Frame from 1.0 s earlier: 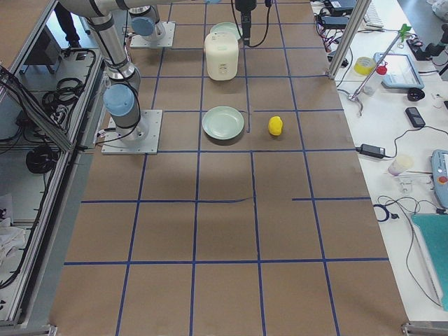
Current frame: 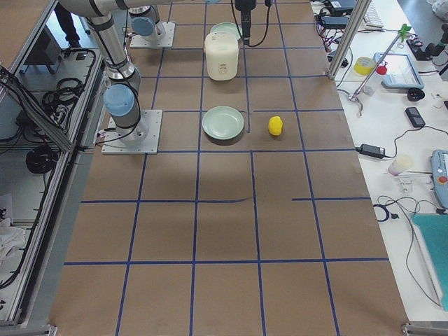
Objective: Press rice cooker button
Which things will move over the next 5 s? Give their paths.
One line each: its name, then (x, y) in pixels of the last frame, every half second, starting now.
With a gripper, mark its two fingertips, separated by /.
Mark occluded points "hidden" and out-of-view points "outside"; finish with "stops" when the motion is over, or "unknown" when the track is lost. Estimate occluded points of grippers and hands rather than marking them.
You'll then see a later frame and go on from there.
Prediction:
black robot gripper: (246, 45)/(248, 45) (245, 44)/(247, 44) (244, 43)/(246, 43) (235, 39)/(237, 39) (230, 40)/(231, 40) (227, 43)/(228, 43) (224, 46)/(225, 46) (223, 48)/(224, 48) (223, 48)/(224, 48) (223, 49)/(224, 49) (234, 44)/(235, 44)

